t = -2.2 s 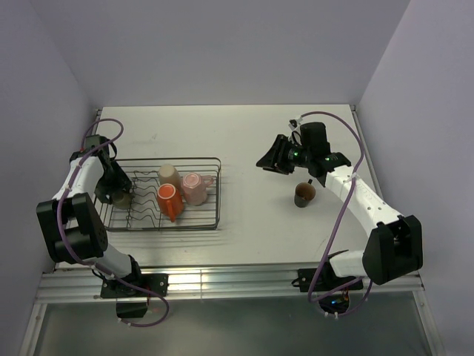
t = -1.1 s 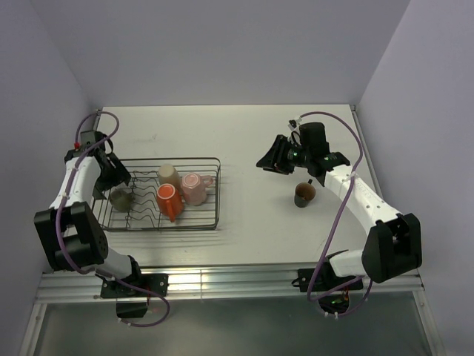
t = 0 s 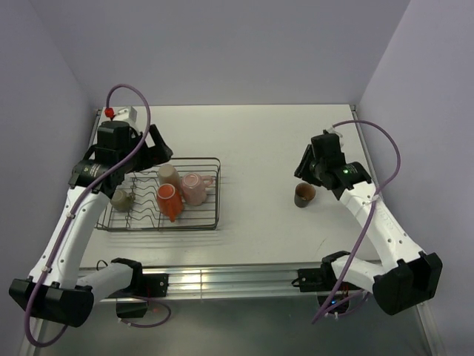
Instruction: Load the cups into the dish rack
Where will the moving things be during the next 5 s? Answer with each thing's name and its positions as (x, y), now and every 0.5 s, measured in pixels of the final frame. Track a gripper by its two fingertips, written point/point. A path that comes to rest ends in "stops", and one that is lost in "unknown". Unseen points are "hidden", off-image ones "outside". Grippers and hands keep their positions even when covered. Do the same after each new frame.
dark brown mug: (304, 194) (304, 194) (304, 194) (304, 196) (281, 178) (253, 157) (226, 147) (218, 151) (216, 152) (214, 154) (212, 155)
robot's left gripper: (146, 160)/(171, 152) (160, 159)/(185, 154) (162, 161)/(187, 156) (164, 163)/(189, 158) (167, 166)/(191, 161) (195, 159)/(212, 160) (206, 148)/(218, 151) (209, 148)/(219, 151) (210, 153)/(217, 155) (209, 155)/(216, 157) (209, 157)/(217, 160)
robot's right gripper: (297, 172)/(305, 176) (299, 191)/(308, 194) (297, 190)/(306, 193) (296, 191)/(303, 193) (298, 190)/(298, 190) (253, 147)/(253, 147) (237, 142)/(237, 142) (228, 146)/(228, 146) (224, 148)/(224, 148) stops

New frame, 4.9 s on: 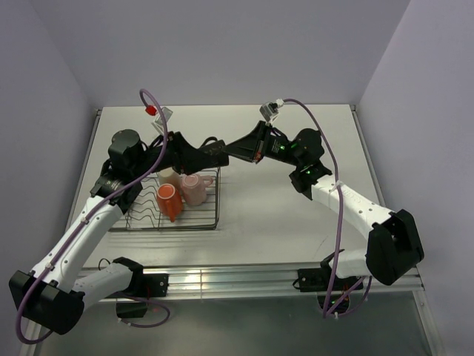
dark brown mug: (213, 155) (212, 156) (206, 155) (195, 160) (185, 187) (190, 197) (197, 205) (199, 208) (201, 211) stops
robot's left gripper: (209, 157)/(217, 160) (209, 159)/(215, 161) (204, 159)/(213, 161) (182, 162)/(196, 161) (175, 195)/(192, 197) (177, 201)/(194, 205) (185, 205)/(201, 210) (188, 206)/(203, 212) (191, 209)/(206, 215) (194, 211)/(209, 217) (193, 214)/(208, 220)
robot's right gripper: (222, 148)/(222, 148) (222, 148)/(222, 148) (225, 146)/(226, 148) (244, 156)/(249, 158) (251, 161)/(259, 163) (253, 163)/(260, 165) (253, 165)/(261, 167) (254, 166)/(262, 168) (255, 166)/(262, 168) (255, 169)/(262, 171) (254, 170)/(262, 172)

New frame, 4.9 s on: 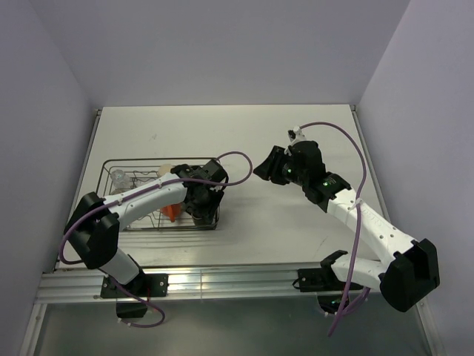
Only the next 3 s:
robot's left gripper: (193, 214)/(208, 220) (194, 214)/(209, 220) (191, 214)/(209, 221) (188, 213)/(207, 221) (191, 209)/(210, 217) (190, 186)/(212, 193) (158, 160)/(188, 161)
robot's right gripper: (255, 170)/(262, 172) (254, 171)/(262, 173) (253, 171)/(261, 173) (253, 171)/(261, 173) (253, 171)/(261, 173) (254, 171)/(262, 173) (265, 157)/(277, 159)

